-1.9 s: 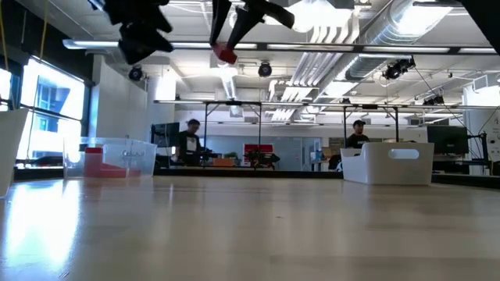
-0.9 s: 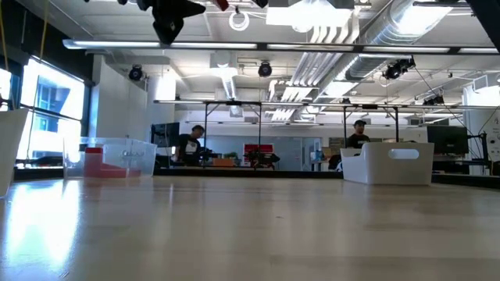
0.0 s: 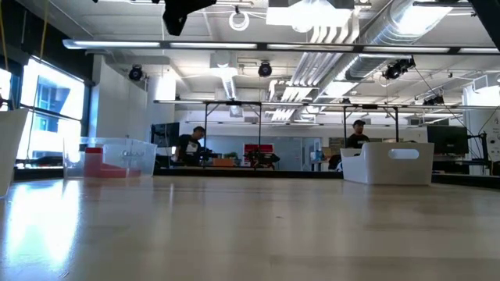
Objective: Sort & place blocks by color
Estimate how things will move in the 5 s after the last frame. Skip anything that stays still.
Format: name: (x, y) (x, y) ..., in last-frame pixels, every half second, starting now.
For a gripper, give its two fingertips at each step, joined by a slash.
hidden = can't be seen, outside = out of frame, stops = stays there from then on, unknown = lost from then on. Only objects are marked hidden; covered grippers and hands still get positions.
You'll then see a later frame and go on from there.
red block: hidden hidden (195, 16) (160, 56) (125, 96) (111, 134) (112, 170) stops
robot's left gripper: outside outside (208, 22)/(207, 14) (138, 101)/(141, 99) (106, 117)/(111, 117) (100, 122)/(111, 123) (143, 58)/(146, 42) (130, 28)/(127, 9) (133, 32)/(125, 13) (141, 63)/(137, 47) (141, 62)/(137, 51)
robot's right gripper: outside outside outside outside outside outside/(216, 4) outside/(215, 4) outside/(217, 7) outside/(230, 12) outside/(288, 3) outside

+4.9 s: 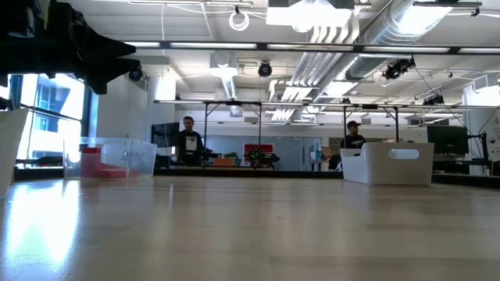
robot's left gripper: (141, 63)/(137, 51) (141, 63)/(137, 54) (136, 46)/(127, 36) (136, 45)/(125, 31) (138, 49)/(131, 39) (140, 61)/(135, 52) stops
robot's right gripper: outside (319, 31)/(327, 36) (339, 33)/(341, 46) (370, 49)/(366, 66) (378, 66)/(373, 83) (375, 87)/(374, 103) (375, 96)/(375, 110) stops

